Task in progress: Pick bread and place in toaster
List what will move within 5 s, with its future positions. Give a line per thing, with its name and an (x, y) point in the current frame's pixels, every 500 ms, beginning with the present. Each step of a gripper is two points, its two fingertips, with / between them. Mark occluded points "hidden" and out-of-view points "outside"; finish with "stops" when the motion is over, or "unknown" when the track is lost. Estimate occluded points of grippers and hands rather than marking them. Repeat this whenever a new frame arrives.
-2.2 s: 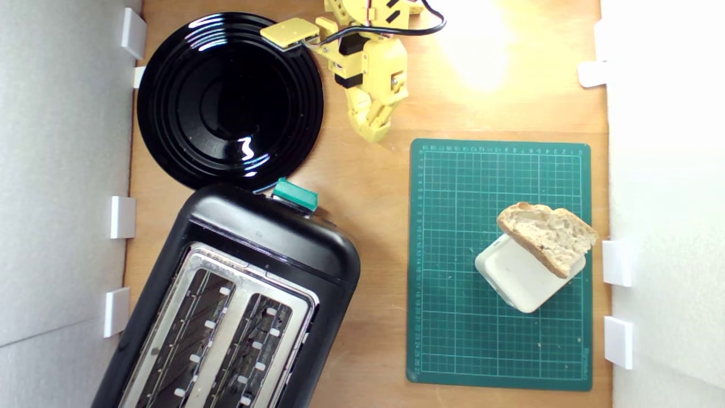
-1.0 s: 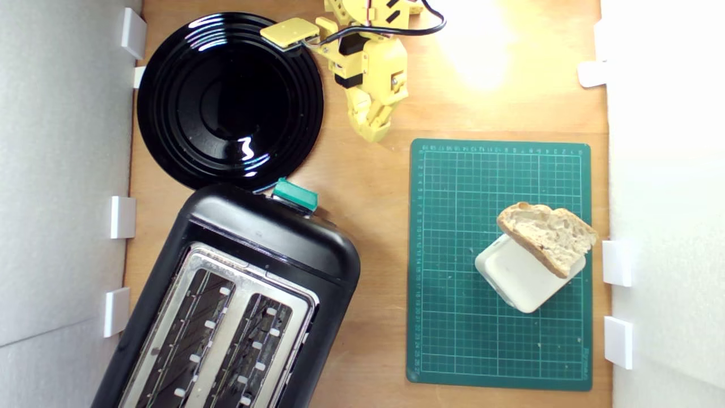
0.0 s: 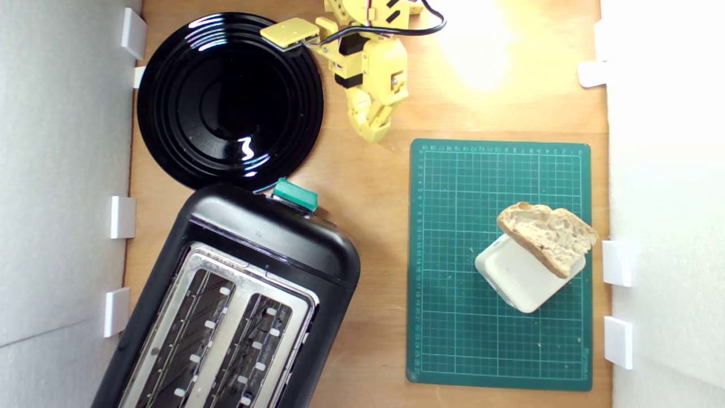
yellow robot gripper: (368, 138)/(375, 139) (368, 138)/(375, 139) (368, 138)/(375, 139) (368, 138)/(375, 139) (377, 156)/(384, 157) (385, 174)/(394, 175) (401, 189)/(411, 190) (445, 191)/(455, 190) (465, 184)/(476, 182) (470, 189)/(485, 187) (471, 196)/(491, 196)

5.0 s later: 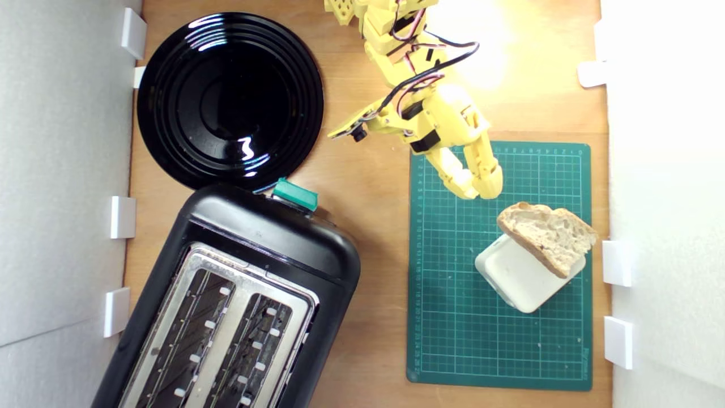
yellow robot gripper: (471, 196)/(491, 196) (465, 196)/(491, 197) (464, 196)/(491, 197) (471, 200)/(501, 203) (478, 203)/(511, 210) (488, 209)/(523, 215) (498, 214)/(535, 220) (505, 216)/(541, 222) (508, 220)/(542, 226) (511, 222)/(538, 225) (513, 223)/(533, 224)

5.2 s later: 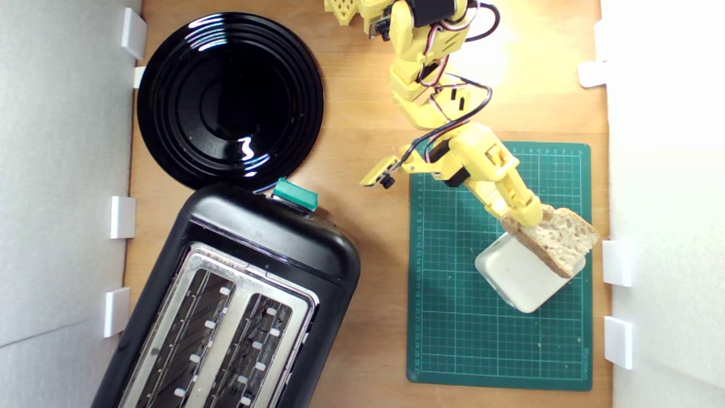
slice of bread: (551, 238) (557, 245) (579, 280) (553, 300) (504, 271) (451, 227) (410, 243) (369, 264) (299, 247) (232, 214) (210, 234)
yellow robot gripper: (514, 223)/(531, 223) (519, 230)/(537, 230) (522, 256)/(552, 255) (486, 267)/(521, 262) (439, 230)/(478, 223) (383, 189)/(425, 173) (351, 196)/(402, 191) (319, 209)/(382, 213) (261, 192)/(321, 207) (202, 159)/(261, 186) (182, 180)/(239, 206)

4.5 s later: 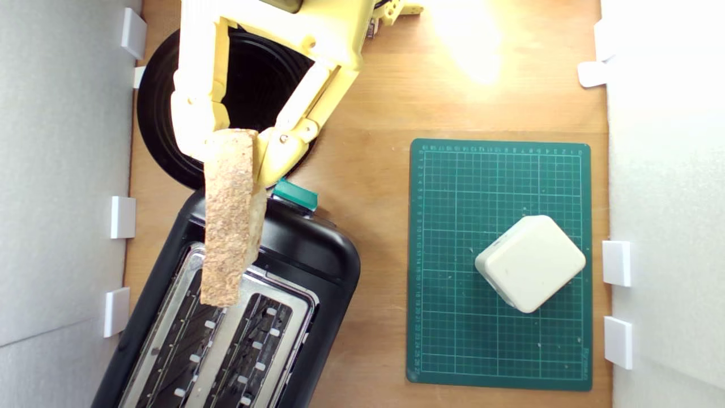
slice of bread: (232, 214) (210, 234) (188, 254) (188, 269) (193, 278) (182, 274) (181, 274) (188, 301) (191, 311) (195, 320) (195, 318)
yellow robot gripper: (202, 159)/(261, 186) (182, 180)/(239, 206) (161, 201)/(217, 227) (163, 219)/(216, 245) (168, 231)/(218, 257) (156, 227)/(206, 255) (155, 227)/(205, 255) (163, 262)/(210, 287) (167, 274)/(211, 298) (171, 287)/(213, 309) (161, 285)/(213, 311)

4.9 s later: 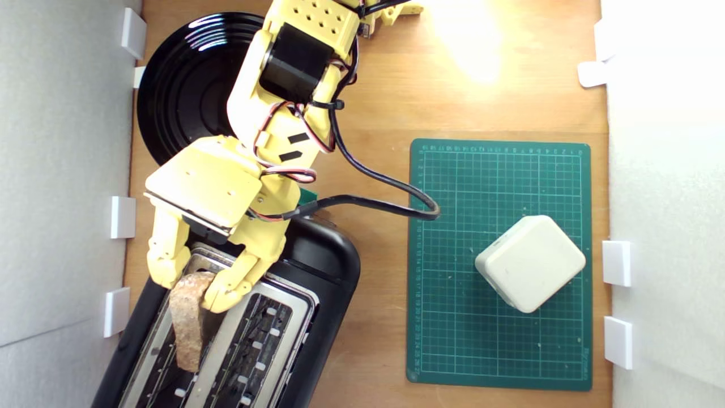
yellow robot gripper: (163, 286)/(211, 311) (154, 282)/(223, 314) (194, 234)/(270, 266) (305, 186)/(362, 202) (375, 158)/(414, 163) (378, 148)/(410, 155) (375, 142)/(399, 150) (372, 136)/(387, 145) (375, 134)/(383, 138) stops

